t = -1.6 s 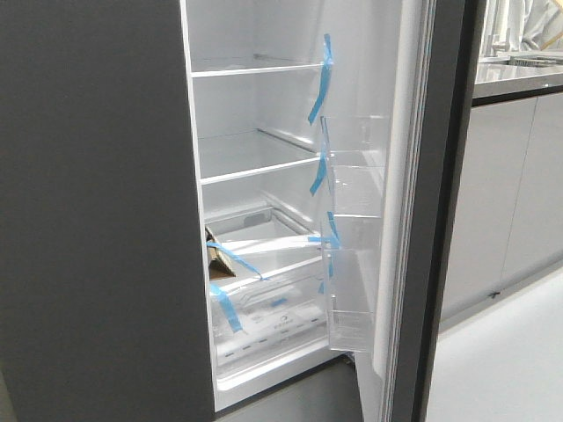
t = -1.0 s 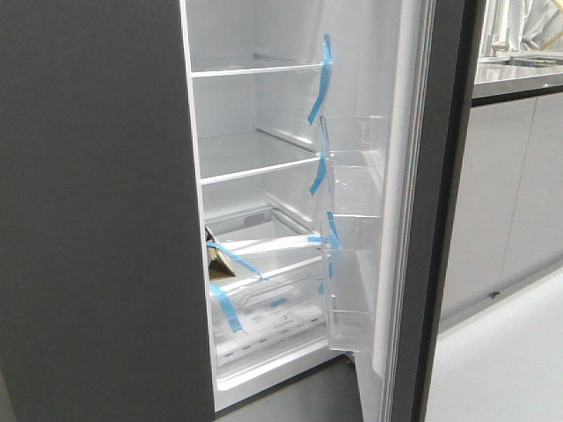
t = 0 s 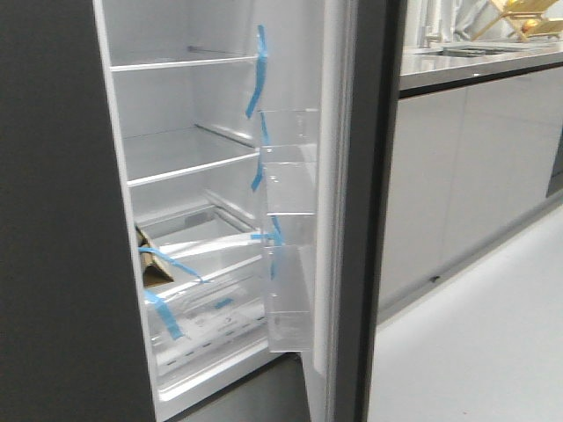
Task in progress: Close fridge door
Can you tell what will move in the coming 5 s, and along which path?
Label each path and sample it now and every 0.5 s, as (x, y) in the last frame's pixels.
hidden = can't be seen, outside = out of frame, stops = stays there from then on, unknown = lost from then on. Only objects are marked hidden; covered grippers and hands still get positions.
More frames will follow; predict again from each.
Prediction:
dark gray fridge door: (335, 207) (300, 207) (264, 207) (247, 207) (277, 209) (356, 209) (430, 210) (458, 211) (463, 211) (467, 211) (459, 211)

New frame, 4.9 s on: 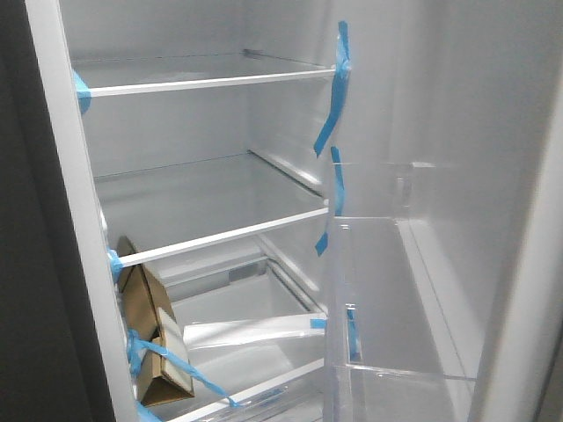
dark gray fridge door: (468, 211) (423, 210) (379, 209) (334, 207) (304, 207) (274, 207) (262, 207) stops

